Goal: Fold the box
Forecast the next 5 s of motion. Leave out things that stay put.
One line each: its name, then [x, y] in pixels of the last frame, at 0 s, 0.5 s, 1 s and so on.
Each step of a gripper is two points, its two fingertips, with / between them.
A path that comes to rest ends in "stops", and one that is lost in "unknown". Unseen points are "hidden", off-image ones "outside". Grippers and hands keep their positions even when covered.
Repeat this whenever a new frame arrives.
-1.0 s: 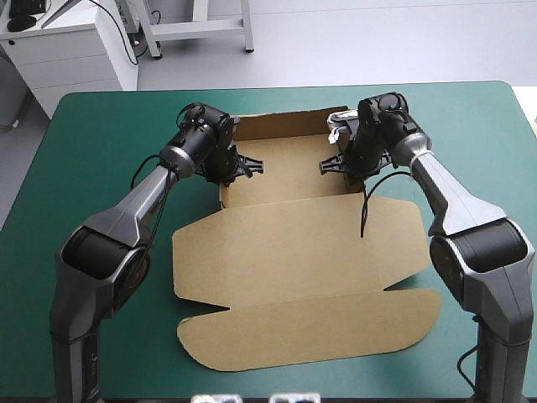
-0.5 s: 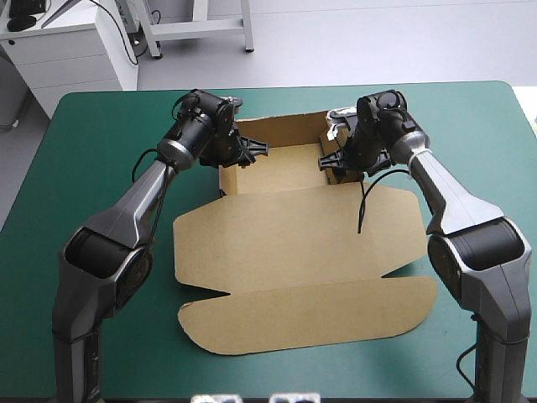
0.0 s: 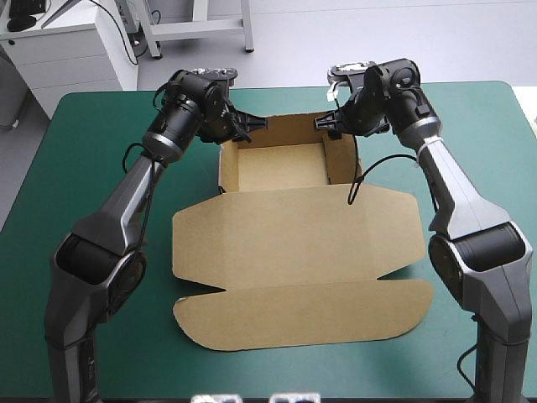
brown cardboard box: [297, 239] [297, 239] [297, 239] [297, 239] [350, 208] [404, 176] [437, 189] [445, 205] [442, 210] stops
left gripper: [234, 127]/[235, 141] [228, 91]/[241, 96] [189, 166]/[201, 172] [154, 235]/[167, 267] [149, 254]/[161, 292] [144, 273]/[155, 318] [145, 276]/[155, 322] [145, 276]/[155, 322] [145, 276]/[155, 322] [139, 286]/[148, 338] [130, 304]/[137, 365]
right gripper: [334, 134]/[361, 128] [336, 130]/[364, 124] [338, 149]/[363, 140] [338, 178]/[356, 174] [405, 152]/[419, 149] [472, 127]/[482, 125] [514, 151]/[522, 151] [528, 142]/[535, 145] [459, 103]/[481, 111] [417, 156]/[443, 147] [422, 270]/[442, 228]

